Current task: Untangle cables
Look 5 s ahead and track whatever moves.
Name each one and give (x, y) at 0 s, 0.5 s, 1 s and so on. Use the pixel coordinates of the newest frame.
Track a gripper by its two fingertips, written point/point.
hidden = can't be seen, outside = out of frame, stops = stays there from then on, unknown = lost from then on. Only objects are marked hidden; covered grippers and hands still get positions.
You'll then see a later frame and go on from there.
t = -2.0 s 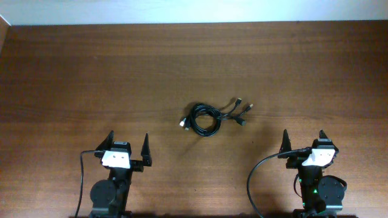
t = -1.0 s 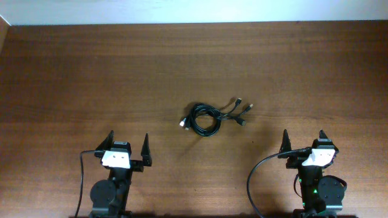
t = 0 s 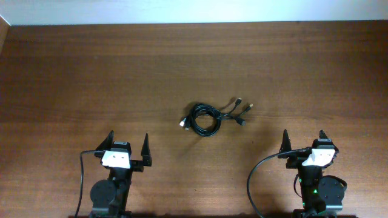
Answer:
black cable with silver plug: (209, 119) (209, 119) (209, 119) (209, 119) (206, 119) (201, 97) (192, 103) (197, 140) (199, 137) (207, 131) (218, 138)
black cable: (210, 119) (210, 119) (210, 119) (210, 119) (208, 120) (202, 97) (193, 104) (198, 142) (201, 138) (208, 132) (220, 139)
black cable: (210, 118) (210, 118) (210, 118) (209, 118) (207, 119) (203, 96) (192, 102) (198, 139) (201, 137) (208, 132) (219, 139)
robot's left gripper: (114, 131)/(146, 134) (115, 131)/(147, 134) (118, 121)/(152, 132) (169, 96)/(186, 102) (194, 114)/(200, 116) (181, 91)/(183, 92) (176, 122)/(177, 120) (162, 151)/(185, 141) (177, 156)/(180, 152) (189, 125)/(189, 125) (215, 146)/(215, 146)
robot's right gripper: (286, 131)/(319, 131) (286, 131)/(319, 131) (286, 131)/(319, 131) (286, 131)/(319, 131) (286, 131)/(319, 131) (286, 131)/(319, 131) (264, 139)/(276, 137) (253, 152)/(263, 144) (244, 157)/(253, 159) (243, 154)/(244, 157) (230, 130)/(230, 130)

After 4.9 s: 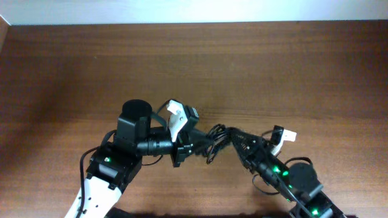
black cable with silver plug: (218, 139) (218, 134) (214, 128) (199, 127) (187, 125) (186, 123) (184, 116) (186, 111) (194, 113) (200, 110) (203, 109)
black cable: (219, 140) (220, 134) (218, 128) (207, 127) (198, 126) (197, 124) (195, 119) (199, 120) (207, 127) (212, 126) (218, 124)
black cable: (219, 140) (219, 135) (215, 129) (200, 128) (188, 126) (188, 125) (186, 118) (188, 112) (195, 115) (201, 112) (205, 110)
robot's left gripper: (212, 138)/(212, 138) (216, 142)/(216, 142) (200, 117)/(200, 117) (164, 137)/(190, 135) (174, 136)/(174, 136) (168, 125)/(168, 125) (176, 127)/(176, 127) (166, 132)/(193, 130) (180, 118)/(187, 116) (194, 114)/(194, 114) (153, 125)/(153, 125)
robot's right gripper: (232, 133)/(233, 138) (215, 136)/(215, 137) (213, 141)/(213, 141) (225, 134)/(235, 134) (220, 157)/(229, 155) (199, 140)/(215, 139) (256, 130)/(256, 131) (226, 138)/(237, 140) (226, 136)/(239, 139) (199, 112)/(207, 116) (236, 110)/(236, 110)

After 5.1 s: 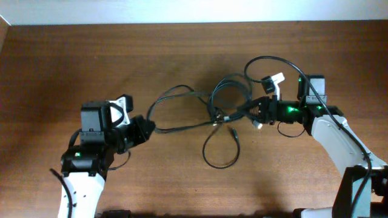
black cable with silver plug: (203, 109) (174, 119) (183, 112) (219, 102) (217, 105) (213, 105) (212, 118) (213, 120) (214, 122) stops
black cable: (219, 124) (199, 132) (203, 123) (224, 114) (221, 115) (220, 115) (255, 110) (237, 119) stops
black cable: (206, 110) (177, 121) (184, 115) (219, 105) (217, 108) (214, 109) (218, 127) (220, 128) stops
robot's left gripper: (152, 125)/(152, 125) (159, 113)/(185, 113) (222, 68)/(222, 68) (233, 92)/(233, 92) (218, 94)/(218, 94) (217, 97)/(217, 97) (153, 121)/(176, 117) (181, 108)/(201, 107) (188, 105)/(202, 107) (194, 104)/(208, 106) (205, 104)/(205, 104)
robot's right gripper: (240, 108)/(240, 109) (251, 109)/(255, 114) (252, 116)/(256, 120) (248, 104)/(248, 104) (240, 103)/(254, 99) (234, 94)/(234, 94) (306, 80)/(306, 80) (269, 111)/(281, 120) (257, 120)/(276, 125) (257, 120)/(276, 126) (249, 127)/(268, 130)

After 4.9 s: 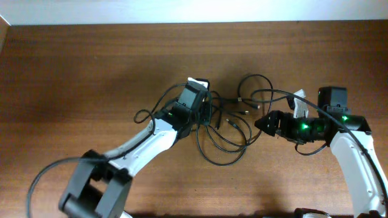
black cable with silver plug: (214, 123) (201, 126) (200, 126) (196, 125) (195, 125) (199, 129) (193, 126) (188, 129) (195, 135) (204, 139) (199, 141)
black cable: (238, 120) (220, 124) (220, 123) (216, 125) (214, 130) (218, 132) (217, 133) (214, 133) (217, 136) (224, 140) (220, 144)
black cable: (221, 130) (199, 136) (199, 138) (193, 136) (190, 136) (197, 141) (196, 140) (190, 141) (197, 147) (206, 150) (201, 154)
robot's left gripper: (205, 106)/(205, 106) (182, 111)/(182, 111) (186, 116)/(186, 116) (153, 99)/(153, 99) (193, 104)/(193, 104) (190, 123)/(190, 123) (187, 107)/(187, 107) (165, 111)/(166, 111) (201, 133)/(201, 133) (220, 126)/(220, 126) (159, 127)/(188, 120)
robot's right gripper: (256, 124)/(274, 131) (206, 132)/(223, 123) (194, 115)/(200, 114) (229, 119)/(229, 119) (204, 112)/(205, 112) (270, 118)/(274, 120) (263, 117)/(287, 130) stops

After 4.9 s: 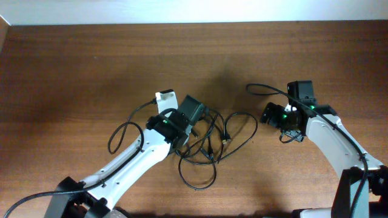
black cable with silver plug: (199, 140) (201, 143) (202, 146) (189, 130) (172, 113) (172, 121) (171, 119) (174, 118) (178, 119) stops
black cable: (219, 144) (221, 144) (222, 147) (212, 136) (199, 124) (199, 127) (194, 125) (199, 123) (205, 123) (212, 122) (212, 122)
black cable: (201, 154) (202, 155) (209, 158) (201, 144) (184, 129) (182, 137) (180, 138) (181, 140) (184, 143) (186, 145) (186, 148)
robot's left gripper: (163, 121)/(171, 119) (191, 138)/(220, 134) (199, 131)/(225, 130) (206, 109)/(206, 109) (182, 92)/(182, 92) (189, 116)/(189, 116) (185, 101)/(185, 101) (172, 106)/(172, 106) (158, 113)/(158, 113) (194, 122)/(194, 122) (174, 130)/(202, 124)
robot's right gripper: (263, 117)/(287, 130) (263, 117)/(287, 130) (263, 117)/(287, 130) (263, 117)/(287, 130) (263, 117)/(287, 130) (248, 123)/(269, 136) (197, 129)/(198, 122) (200, 110)/(202, 94) (244, 100)/(267, 102) stops

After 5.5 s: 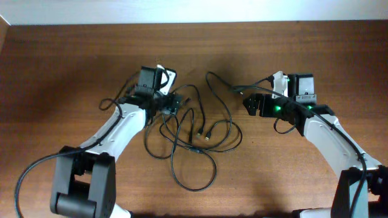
black cable with silver plug: (175, 118) (172, 104) (165, 117) (162, 121) (160, 120) (158, 118) (145, 107) (132, 96) (118, 85) (102, 74) (70, 40)
black cable: (209, 122) (206, 125) (208, 130) (209, 131) (209, 131) (208, 132) (215, 130) (221, 128) (228, 125) stops
black cable: (186, 151) (186, 154) (188, 158) (189, 159) (189, 159) (189, 159) (200, 159) (212, 159) (224, 159) stops
robot's left gripper: (154, 94)/(178, 101) (165, 97)/(165, 97) (159, 120)/(159, 120) (155, 121)/(155, 121) (155, 121)/(155, 121) (157, 119)/(157, 119) (175, 105)/(175, 105) (99, 78)/(99, 78) (100, 61)/(100, 61) (84, 66)/(84, 66) (19, 66)/(19, 66)
robot's right gripper: (245, 101)/(267, 103) (245, 101)/(267, 103) (245, 101)/(267, 103) (245, 101)/(267, 103) (236, 116)/(255, 120) (252, 109)/(267, 107) (208, 128)/(225, 139) (253, 132)/(253, 132) (253, 129)/(278, 145) stops

